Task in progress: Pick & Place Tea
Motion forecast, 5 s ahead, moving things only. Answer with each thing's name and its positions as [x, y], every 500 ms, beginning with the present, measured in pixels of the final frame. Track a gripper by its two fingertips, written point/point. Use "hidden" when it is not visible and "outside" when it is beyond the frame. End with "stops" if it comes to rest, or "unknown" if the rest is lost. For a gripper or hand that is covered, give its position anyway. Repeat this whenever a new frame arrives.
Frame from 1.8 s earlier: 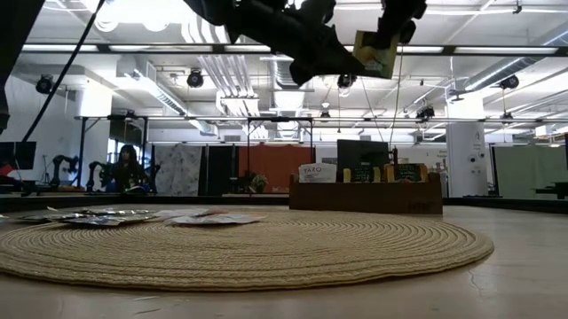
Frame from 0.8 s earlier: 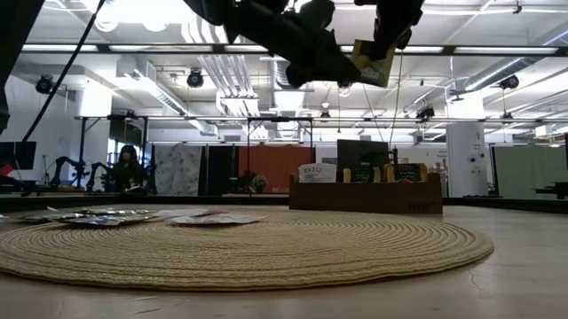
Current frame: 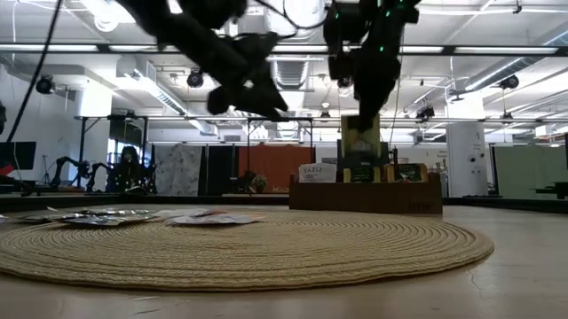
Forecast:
yellow tea packet: [361, 139] [364, 171] [367, 181] [369, 182] [371, 182] [372, 184] stops
wooden tea box: [366, 195] [366, 195] [370, 195] [373, 195] [375, 196] stops
robot's left gripper: [280, 116]/[288, 110] [223, 96]/[230, 89] [215, 94]/[222, 87] [215, 94]/[222, 87] [215, 94]/[222, 87] [215, 94]/[222, 87] [218, 97]/[224, 89] [130, 173]/[141, 170] [114, 196]/[125, 196] [100, 212]/[111, 211] [106, 215]/[118, 209]
robot's right gripper: [362, 131]/[362, 131] [365, 165]/[365, 165] [365, 175]/[365, 175] [374, 182]/[374, 182] [370, 175]/[370, 175] [374, 174]/[375, 174] [372, 145]/[373, 146] [368, 112]/[370, 116] [359, 129]/[360, 133] [344, 120]/[345, 125] [341, 119]/[342, 123]

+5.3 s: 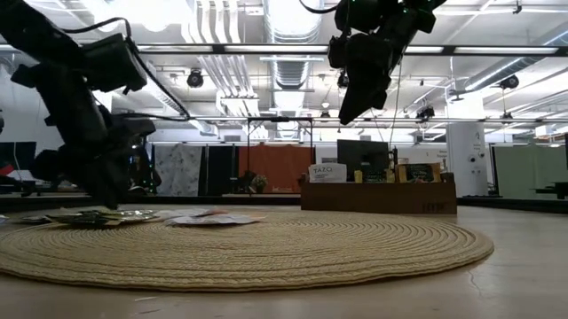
yellow tea packet: [125, 214] [127, 214] [132, 213] [147, 210] [184, 195] [184, 206] [185, 211] [185, 211] [200, 209] [211, 191] [213, 162]
round woven placemat: [236, 249] [236, 249] [236, 249] [236, 249] [236, 249] [236, 249] [236, 249] [236, 249] [244, 253] [252, 256] [256, 258]
shiny foil tea packet: [103, 221] [103, 221] [103, 221] [103, 221] [106, 221] [106, 221] [106, 221] [106, 221] [110, 221] [113, 222] [115, 222]
robot's left gripper: [114, 207]/[126, 202] [100, 213]/[111, 209] [103, 216]/[113, 212] [117, 213]/[118, 213] [165, 181]/[165, 181] [177, 170]/[177, 170] [148, 199]/[152, 196] [150, 215]/[161, 209] [176, 214]/[184, 206] [187, 203]/[187, 203] [197, 143]/[197, 143]
robot's right gripper: [341, 119]/[342, 123] [338, 118]/[340, 122] [336, 116]/[337, 120] [333, 115]/[335, 119] [332, 114]/[334, 118] [296, 83]/[297, 91] [253, 108]/[258, 122] [231, 146]/[238, 158] [232, 168]/[238, 178] [232, 168]/[238, 177] [254, 121]/[253, 127]

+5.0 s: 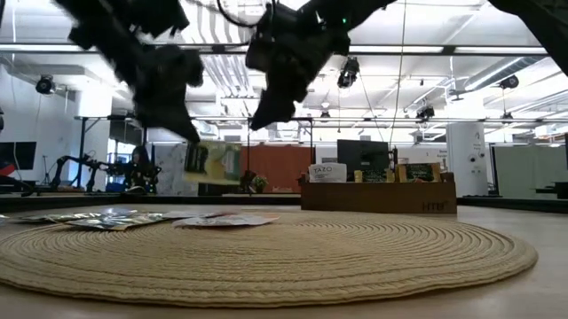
yellow tea packet: [213, 162] [237, 136] [253, 117] [253, 110] [255, 91] [265, 53] [275, 16] [278, 7] [280, 6] [275, 96] [269, 208]
robot's left gripper: [197, 143]/[197, 143] [231, 111]/[231, 111] [242, 98]/[242, 98] [242, 95]/[243, 94] [224, 59]/[227, 55] [216, 28]/[218, 22] [241, 30]/[241, 22] [262, 12]/[261, 4] [281, 7]/[280, 0] [281, 15]/[281, 15] [270, 82]/[270, 82]
robot's right gripper: [254, 121]/[253, 127] [247, 97]/[245, 104] [253, 107]/[253, 114] [254, 111]/[254, 111] [245, 87]/[245, 87] [270, 34]/[270, 34] [276, 5]/[276, 5] [279, 7]/[279, 7] [280, 8]/[280, 8] [275, 5]/[279, 12] [295, 25]/[304, 39]

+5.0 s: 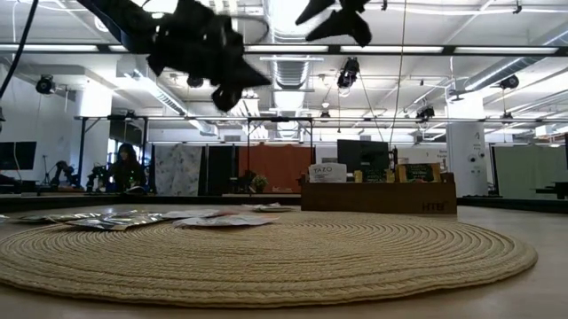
yellow tea packet: [269, 208] [269, 208] [269, 208] [267, 208] [265, 207] [262, 206] [261, 206] [261, 206] [265, 203] [274, 180] [284, 162]
robot's left gripper: [270, 82]/[270, 82] [235, 152]/[236, 150] [230, 163]/[232, 161] [241, 190]/[242, 188] [244, 199]/[245, 196] [241, 203]/[243, 201] [238, 208]/[245, 197] [246, 209]/[252, 199] [252, 202]/[252, 202] [260, 171]/[260, 171] [271, 153]/[271, 153]
robot's right gripper: [295, 25]/[304, 39] [291, 127]/[303, 134] [282, 192]/[284, 193] [284, 211]/[284, 211] [280, 211]/[280, 211] [280, 211]/[280, 211] [280, 211]/[280, 211] [277, 210]/[277, 210] [271, 202]/[271, 203] [293, 126]/[294, 128] [296, 120]/[295, 122]

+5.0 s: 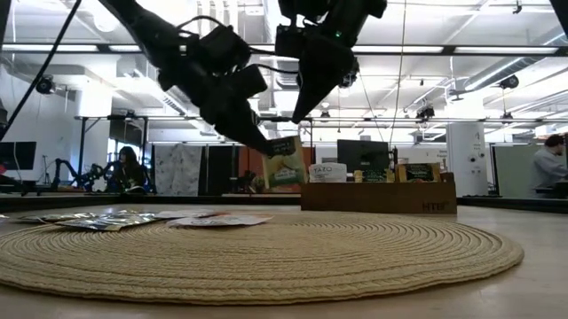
yellow tea packet: [284, 162] [296, 141] [295, 143] [294, 144] [314, 142] [338, 142] [370, 150] [375, 168] [376, 179] stops
robot's left gripper: [271, 153]/[271, 153] [283, 133]/[283, 133] [281, 133]/[281, 133] [281, 134]/[281, 134] [285, 129]/[284, 128] [253, 129]/[252, 126] [248, 123]/[249, 119] stops
robot's right gripper: [296, 120]/[295, 122] [293, 123]/[294, 125] [294, 126]/[294, 126] [297, 131]/[297, 131] [301, 138]/[301, 138] [351, 127]/[351, 127] [375, 142]/[375, 142] [383, 161]/[383, 161] [387, 171]/[387, 171] [383, 173]/[383, 173] [376, 170]/[376, 170]

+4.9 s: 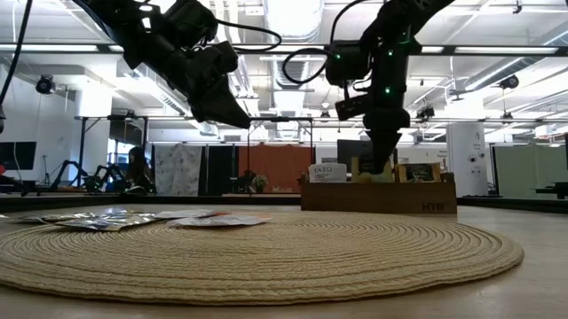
round woven placemat: [247, 256] [247, 256] [247, 256] [247, 256] [247, 256] [248, 256] [248, 255] [257, 253] [261, 253] [260, 253] [268, 258]
white tea packet: [219, 221] [219, 221] [219, 221] [219, 221] [219, 221] [219, 220] [219, 219] [226, 219] stops
shiny foil tea packet: [107, 222] [107, 222] [107, 222] [107, 222] [107, 222] [109, 221] [111, 219] [125, 218] [134, 220] stops
robot's left gripper: [248, 126]/[248, 123] [247, 127]/[248, 123] [216, 150]/[215, 148] [161, 181]/[156, 177] [185, 169]/[175, 168] [183, 204]/[173, 204] [180, 220]/[173, 219] [192, 217]/[188, 215] [199, 213]/[197, 210] [196, 219]/[195, 215] [200, 220]/[200, 216]
robot's right gripper: [378, 172]/[378, 172] [374, 168]/[374, 167] [366, 151]/[367, 150] [333, 120]/[338, 126] [278, 85]/[288, 99] [237, 148]/[254, 164] [213, 174]/[230, 189] [218, 181]/[236, 195] [228, 190]/[245, 202] [234, 196]/[250, 208] [221, 198]/[237, 210]

